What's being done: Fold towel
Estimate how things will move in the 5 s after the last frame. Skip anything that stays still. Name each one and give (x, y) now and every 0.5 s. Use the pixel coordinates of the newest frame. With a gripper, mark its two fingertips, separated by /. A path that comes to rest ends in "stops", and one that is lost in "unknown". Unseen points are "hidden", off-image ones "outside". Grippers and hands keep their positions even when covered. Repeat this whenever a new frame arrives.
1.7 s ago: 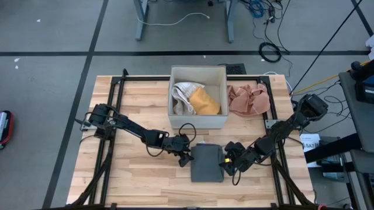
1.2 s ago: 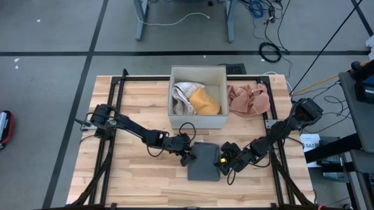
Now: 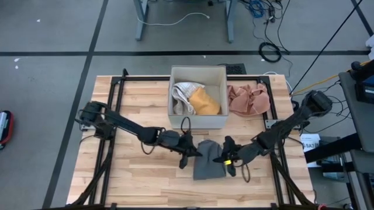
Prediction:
folded gray towel: (209, 160) (206, 130) (203, 100) (195, 94) (194, 97) stops
robot's left gripper: (203, 154)/(203, 154) (201, 125)/(201, 125) (196, 92)/(196, 93) (187, 85)/(187, 85) (186, 85)/(187, 88) (183, 81)/(187, 88) (192, 80)/(196, 89) (205, 107)/(207, 118) (200, 140)/(200, 151) (196, 146)/(197, 157) (196, 153)/(196, 163)
robot's right gripper: (213, 159)/(213, 159) (217, 132)/(217, 131) (208, 99)/(209, 99) (201, 95)/(201, 95) (203, 98)/(205, 94) (209, 95)/(212, 88) (223, 96)/(226, 89) (238, 108)/(242, 102) (245, 119)/(247, 112) (239, 117)/(243, 111) (240, 112)/(246, 108)

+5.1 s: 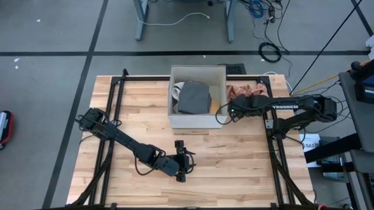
pink checked towel: (248, 100) (248, 100) (248, 100) (248, 103) (246, 110) (242, 124) (240, 132) (238, 138) stops
robot's left gripper: (196, 154)/(196, 164) (196, 157)/(195, 168) (195, 159)/(195, 169) (196, 157)/(195, 168) (197, 152)/(197, 163) (201, 152)/(202, 162) (205, 159)/(205, 170) (203, 170)/(200, 180) (203, 174)/(199, 184) (201, 183)/(196, 191) (203, 181)/(197, 189)
robot's right gripper: (241, 111)/(247, 107) (241, 113)/(247, 111) (242, 111)/(243, 110) (234, 117)/(234, 117) (228, 146)/(228, 145) (226, 171)/(226, 171) (214, 183)/(214, 182) (215, 191)/(211, 182) (222, 194)/(217, 181) stops

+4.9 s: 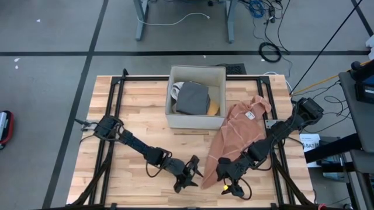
pink checked towel: (237, 139) (237, 139) (237, 139) (237, 140) (237, 140) (236, 140) (235, 142) (234, 143) (233, 143) (233, 144) (231, 149)
robot's left gripper: (203, 178)/(198, 187) (203, 180)/(196, 187) (205, 189)/(199, 193) (209, 180)/(204, 183) (205, 181)/(205, 181) (203, 178)/(203, 178) (192, 163)/(192, 163) (187, 162)/(187, 162) (183, 161)/(183, 161) (181, 165)/(181, 165) (181, 168)/(181, 168)
robot's right gripper: (222, 194)/(218, 182) (221, 192)/(218, 180) (219, 191)/(217, 179) (221, 191)/(219, 179) (229, 189)/(227, 177) (226, 184)/(225, 173) (232, 184)/(231, 181) (238, 180)/(238, 177) (247, 182)/(247, 179) (254, 182)/(254, 178) (255, 183)/(255, 183)

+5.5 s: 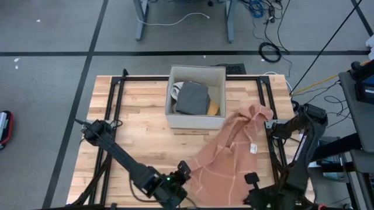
pink checked towel: (227, 162) (219, 169) (214, 175) (214, 170) (211, 165) (208, 163) (207, 160) stops
robot's left gripper: (191, 177)/(191, 177) (177, 154)/(177, 154) (169, 160)/(169, 160) (173, 165)/(173, 165) (179, 137)/(179, 137) (182, 124)/(182, 125) (191, 127)/(191, 127) (185, 119)/(184, 125) (187, 127)/(186, 134) (183, 151)/(180, 158) (178, 168)/(175, 176)
robot's right gripper: (244, 202)/(244, 202) (254, 201)/(254, 201) (261, 199)/(261, 199) (255, 176)/(255, 176) (245, 150)/(245, 150) (239, 141)/(239, 141) (237, 133)/(237, 133) (239, 131)/(239, 125) (240, 124)/(242, 116) (226, 159)/(225, 150) (224, 195)/(221, 185)

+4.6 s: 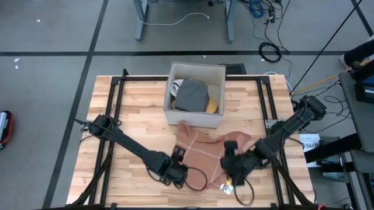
pink checked towel: (208, 157) (208, 157) (208, 157) (208, 157) (209, 157) (212, 158) (218, 160) stops
robot's left gripper: (182, 158)/(178, 166) (178, 169)/(174, 176) (178, 172)/(174, 180) (179, 171)/(176, 178) (179, 172)/(177, 176) (180, 169)/(179, 173) (188, 172)/(188, 173) (187, 162)/(186, 163) (177, 157)/(177, 158) stops
robot's right gripper: (223, 170)/(221, 160) (224, 196)/(221, 187) (223, 191)/(221, 182) (222, 184)/(221, 182) (227, 180)/(227, 180) (242, 181)/(242, 181) (254, 188)/(254, 188) (256, 183)/(256, 183) (260, 182)/(260, 180) (260, 190)/(260, 182) (243, 186)/(241, 177)

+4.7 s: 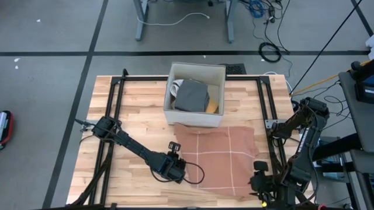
robot's left gripper: (177, 156)/(177, 157) (177, 156)/(177, 157) (177, 156)/(177, 157) (177, 156)/(177, 157) (177, 156)/(177, 157) (177, 156)/(177, 157) (181, 154)/(180, 155) (182, 150)/(182, 151) (192, 154)/(192, 155) (199, 155)/(199, 157) (198, 155)/(198, 156)
robot's right gripper: (251, 193)/(250, 184) (239, 182)/(238, 173) (235, 178)/(235, 169) (234, 176)/(233, 168) (234, 176)/(233, 168) (234, 178)/(234, 169) (225, 188)/(224, 180) (218, 189)/(217, 181) (215, 193)/(214, 186) stops

